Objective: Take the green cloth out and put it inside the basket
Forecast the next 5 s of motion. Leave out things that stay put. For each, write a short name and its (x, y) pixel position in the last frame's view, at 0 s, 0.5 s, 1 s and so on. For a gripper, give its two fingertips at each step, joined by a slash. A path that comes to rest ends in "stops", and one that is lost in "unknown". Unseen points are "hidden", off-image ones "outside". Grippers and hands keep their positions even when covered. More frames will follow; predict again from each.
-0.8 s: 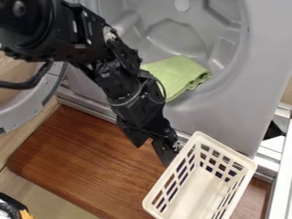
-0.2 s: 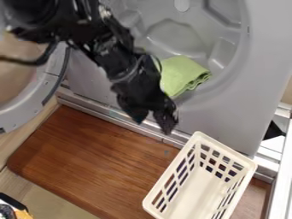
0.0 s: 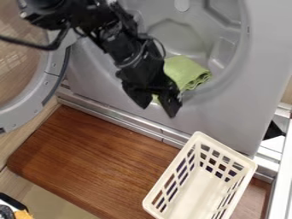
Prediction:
green cloth: (172, 77) (172, 77) (172, 80) (171, 86) (162, 93) (171, 99) (192, 139) (202, 171) (200, 181) (199, 188) (198, 192)
black robot gripper: (145, 108)/(172, 117) (153, 88)/(180, 96) (161, 80)/(182, 86) (167, 91)/(174, 94) (157, 102)/(164, 104) (162, 98)/(168, 100) (181, 139)/(187, 140) (190, 172)/(196, 175) (189, 180)/(199, 185) (188, 183)/(203, 192) (187, 186)/(206, 196)

